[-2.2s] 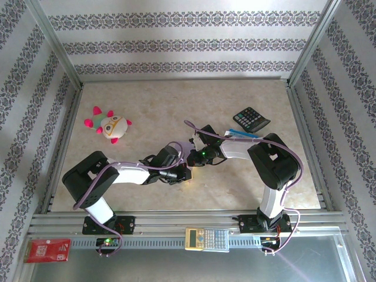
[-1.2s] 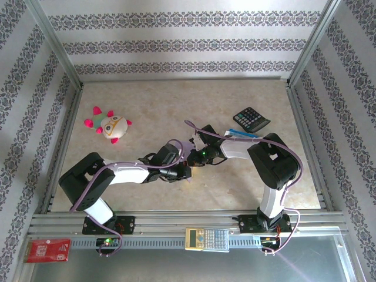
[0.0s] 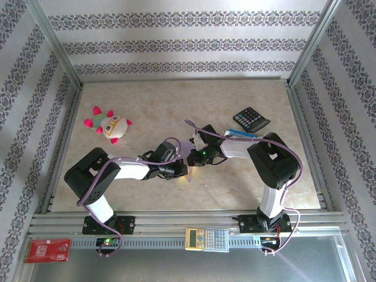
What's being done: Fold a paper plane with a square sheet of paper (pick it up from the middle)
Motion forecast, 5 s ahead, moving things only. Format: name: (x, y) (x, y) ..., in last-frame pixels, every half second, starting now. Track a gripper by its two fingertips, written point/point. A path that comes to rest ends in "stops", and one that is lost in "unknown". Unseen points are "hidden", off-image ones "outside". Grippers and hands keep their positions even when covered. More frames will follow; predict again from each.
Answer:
robot's left gripper: (187, 173)/(188, 172) (185, 171)/(186, 171) (185, 169)/(186, 168) (182, 166)/(183, 166) stops
robot's right gripper: (189, 164)/(189, 164) (189, 164)/(189, 164) (189, 164)/(189, 164) (189, 164)/(189, 164) (189, 164)/(189, 164) (189, 163)/(192, 163) (191, 164)/(192, 164) (184, 178)/(184, 178) (184, 179)/(184, 179) (188, 182)/(188, 182) (187, 181)/(188, 181)

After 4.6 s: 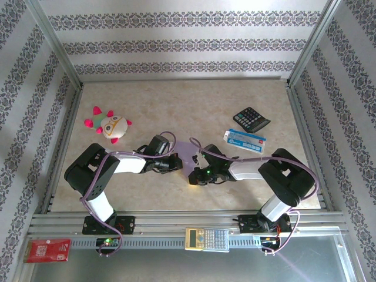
robot's left gripper: (182, 167)/(182, 167) (182, 167)/(182, 167) (182, 167)/(182, 167) (182, 167)/(183, 167) (179, 165)/(182, 164) (180, 170)/(181, 170) (185, 171)/(185, 171) (183, 169)/(183, 169) (181, 166)/(182, 165) (178, 161)/(179, 160) (168, 151)/(170, 149)

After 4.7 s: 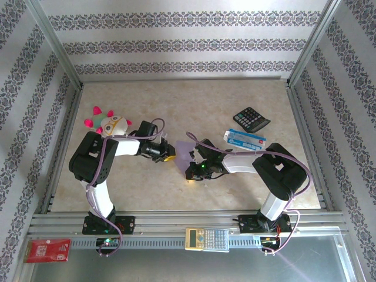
robot's left gripper: (174, 157)/(176, 156) (166, 147)/(169, 145) (169, 165)/(176, 162) (173, 169)/(179, 166) (174, 170)/(181, 167) (176, 168)/(182, 165) (177, 164)/(183, 161) (178, 162)/(182, 160) (180, 161)/(184, 160) (180, 162)/(182, 161) (180, 163)/(180, 163)
robot's right gripper: (188, 180)/(188, 180) (191, 183)/(191, 183) (193, 173)/(194, 173) (195, 172)/(195, 172) stops

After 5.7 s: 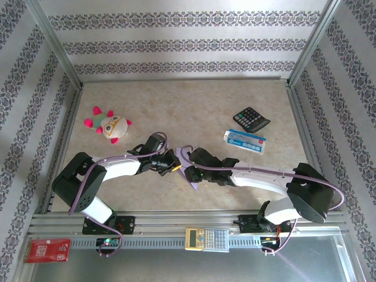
purple folded paper: (188, 165) (187, 165) (187, 165) (187, 165) (187, 164) (187, 164) (187, 163) (187, 164) (189, 165) (181, 168) (180, 169)
robot's left gripper: (180, 166)/(181, 165) (181, 163)/(181, 163) (181, 164)/(181, 164) (181, 165)/(182, 165) (182, 165)/(182, 165) (182, 165)/(182, 165) (182, 166)/(182, 165) (182, 166)/(182, 166) (175, 163)/(180, 159) (164, 159)/(168, 156) (170, 171)/(172, 169)
robot's right gripper: (188, 173)/(196, 170) (187, 177)/(195, 173) (186, 174)/(193, 171) (188, 173)/(193, 171) (189, 173)/(192, 171) (189, 173)/(194, 171) (190, 173)/(194, 171) (191, 172)/(192, 172) (194, 172)/(194, 172) (187, 174)/(187, 174) (187, 177)/(187, 176)

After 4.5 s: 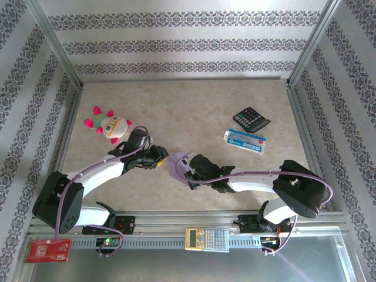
robot's left gripper: (164, 159)/(168, 156) (170, 171)/(172, 169) (172, 173)/(174, 171) (173, 173)/(175, 171) (176, 165)/(178, 163) (179, 161)/(182, 159) (172, 162)/(176, 159) (173, 165)/(177, 163) (174, 167)/(177, 164) (175, 170)/(178, 168) (175, 170)/(178, 168)

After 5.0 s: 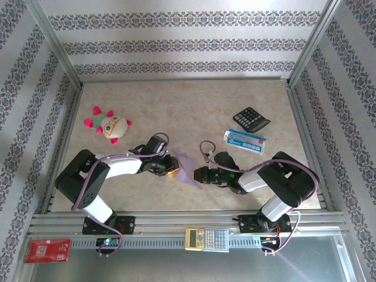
robot's left gripper: (175, 170)/(178, 168) (173, 169)/(177, 167) (174, 168)/(178, 166) (178, 170)/(178, 170) (177, 173)/(178, 173) (177, 172)/(177, 172) (177, 169)/(179, 169) (176, 159)/(178, 158) (185, 161)/(188, 160) (183, 162)/(186, 161) (180, 159)/(182, 158)

